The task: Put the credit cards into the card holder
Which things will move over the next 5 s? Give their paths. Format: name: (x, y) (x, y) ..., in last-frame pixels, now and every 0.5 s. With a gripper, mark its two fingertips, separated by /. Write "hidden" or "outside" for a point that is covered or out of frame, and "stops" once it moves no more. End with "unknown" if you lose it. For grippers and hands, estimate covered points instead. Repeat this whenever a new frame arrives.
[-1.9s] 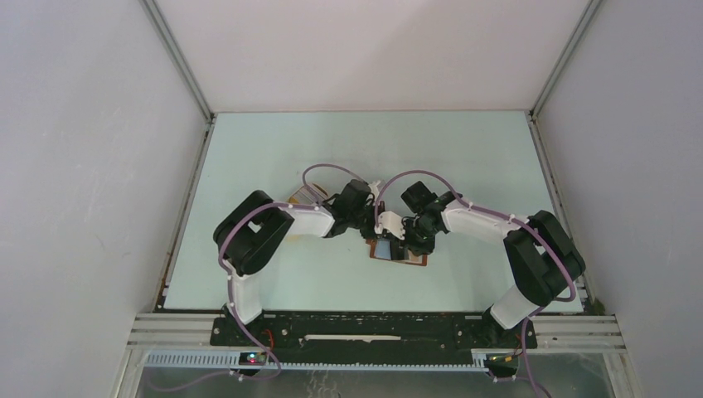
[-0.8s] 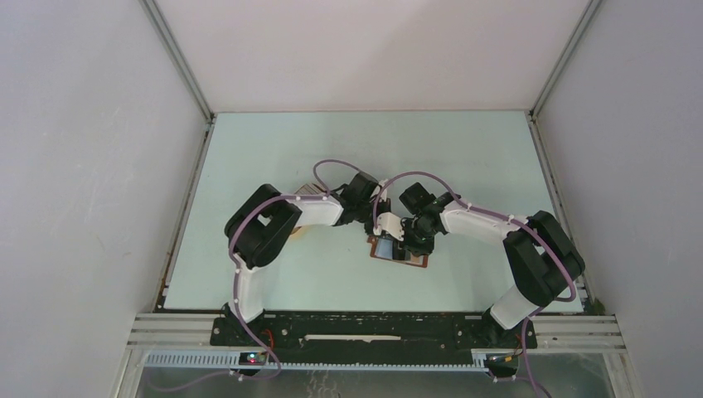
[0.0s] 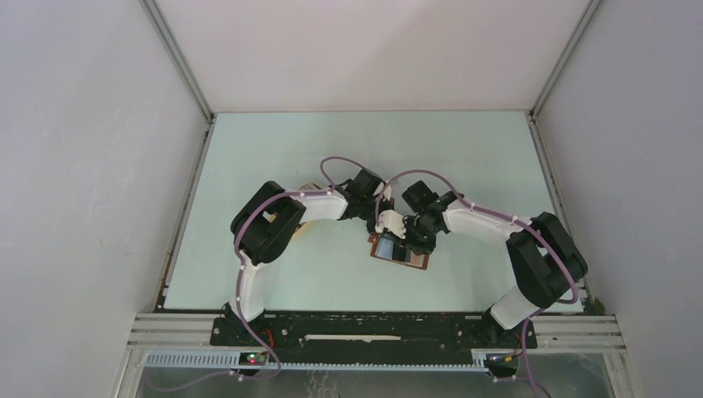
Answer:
robot's right gripper: (417, 253)/(417, 249) (423, 250)/(423, 246) (423, 255)/(422, 251) (422, 255)/(422, 251) (422, 255)/(422, 251) (422, 255)/(421, 251) (422, 255)/(421, 251) (422, 256)/(421, 250) (410, 250)/(409, 243) (383, 254)/(383, 254) (387, 251)/(387, 251)

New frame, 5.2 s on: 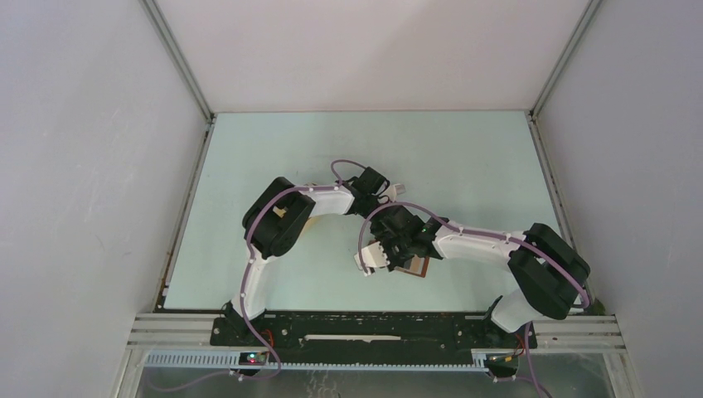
robot's left gripper: (401, 248)/(407, 247) (401, 248)/(407, 247) (401, 248)/(407, 247) (401, 248)/(405, 247) (397, 247)/(398, 247) (393, 246)/(393, 246) (393, 246)/(393, 246) (393, 246)/(393, 246) (389, 247)/(391, 246) (374, 219)/(376, 220) (307, 194)/(334, 202)
robot's right gripper: (389, 252)/(389, 252) (395, 254)/(395, 254) (405, 255)/(404, 254) (405, 250)/(404, 248) (402, 247)/(401, 246) (397, 247)/(396, 246) (398, 249)/(398, 247) (402, 248)/(402, 247) (403, 241)/(403, 238) (414, 234)/(418, 208) (416, 224)/(420, 200)

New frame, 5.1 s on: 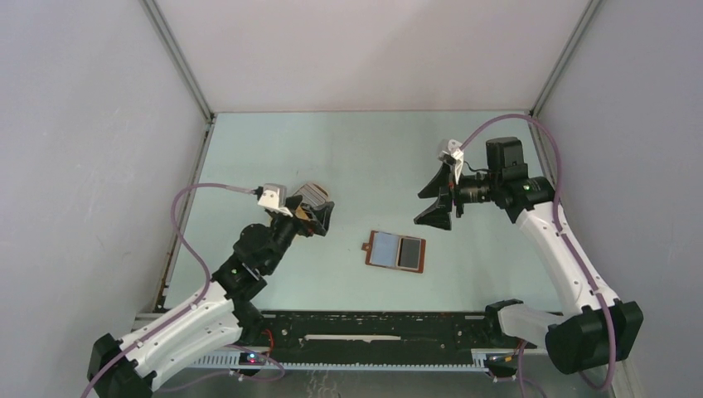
robot's left gripper: (303, 196)/(331, 201) (301, 202)/(330, 202) (292, 216)/(315, 204) (292, 210)/(310, 195) (292, 212)/(309, 196) (295, 212)/(312, 196) (297, 211)/(311, 198) (298, 210)/(313, 196) (298, 211)/(312, 197) (299, 207)/(309, 197) (303, 201)/(308, 196)

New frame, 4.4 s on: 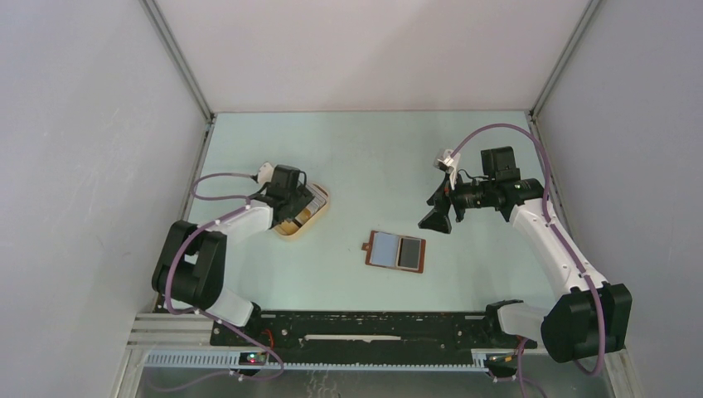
robot's left gripper: (298, 209)/(310, 197) (302, 203)/(308, 197) (305, 199)/(314, 192) (304, 201)/(320, 197) (306, 213)/(319, 213) (312, 216)/(315, 216) (314, 216)/(315, 216) (327, 221)/(327, 221) (340, 232)/(340, 233) (322, 214)/(338, 220) (330, 218)/(334, 220)
robot's right gripper: (419, 224)/(426, 203) (419, 224)/(426, 203) (415, 227)/(422, 207) (407, 234)/(413, 213) (410, 233)/(416, 212) stops

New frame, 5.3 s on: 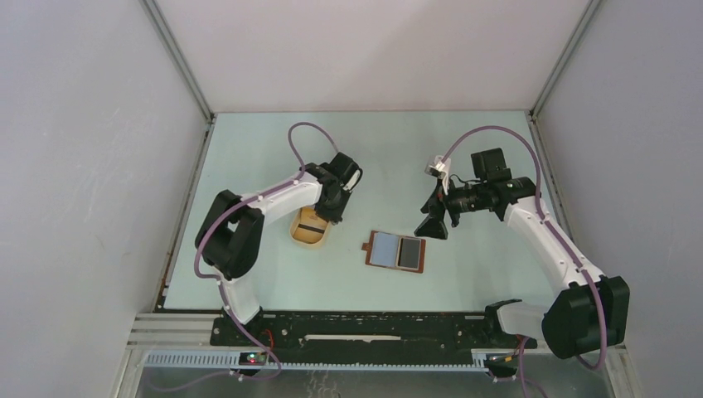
tan oval card tray: (316, 214) (317, 214) (332, 218) stops
robot's left gripper: (330, 221)/(334, 222) (332, 222)/(332, 222) (343, 230)/(343, 230) (343, 218)/(348, 223) (304, 189)/(331, 199) (303, 186)/(329, 187) stops
robot's right gripper: (415, 232)/(422, 211) (416, 231)/(422, 210) (417, 231)/(423, 210) (419, 229)/(425, 208) (387, 218)/(394, 199) (350, 195)/(362, 186) (347, 204)/(358, 199) (348, 205)/(360, 200) (346, 210)/(358, 205) (344, 214)/(355, 209) (345, 215)/(354, 211)

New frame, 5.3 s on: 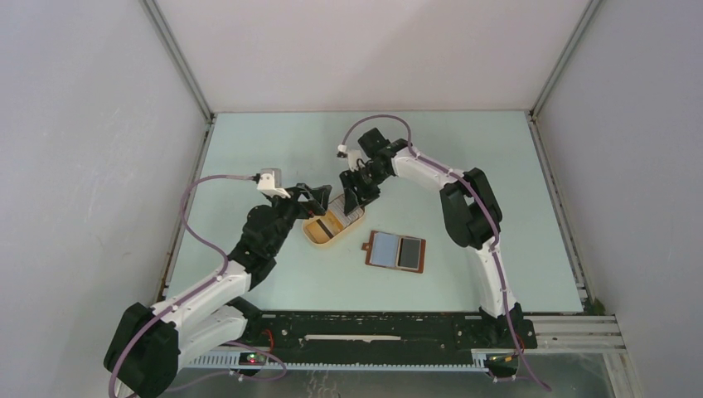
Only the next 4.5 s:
white credit card: (353, 203) (353, 203) (353, 203) (354, 202) (356, 199) (358, 196) (358, 193) (358, 190) (363, 186) (396, 195)
robot's left gripper: (303, 186)/(328, 185) (303, 186)/(328, 185) (303, 186)/(328, 185) (303, 186)/(328, 185) (303, 186)/(328, 185) (303, 186)/(328, 185) (303, 186)/(328, 185) (303, 186)/(328, 185) (306, 190)/(330, 191) (327, 195)/(341, 210)
robot's right gripper: (346, 214)/(354, 210) (348, 211)/(355, 208) (351, 208)/(357, 206) (354, 206)/(359, 204) (357, 204)/(358, 204) (359, 203)/(359, 203) (361, 200)/(361, 200) (363, 195)/(363, 195) (370, 189)/(370, 189) (402, 197)/(402, 197)

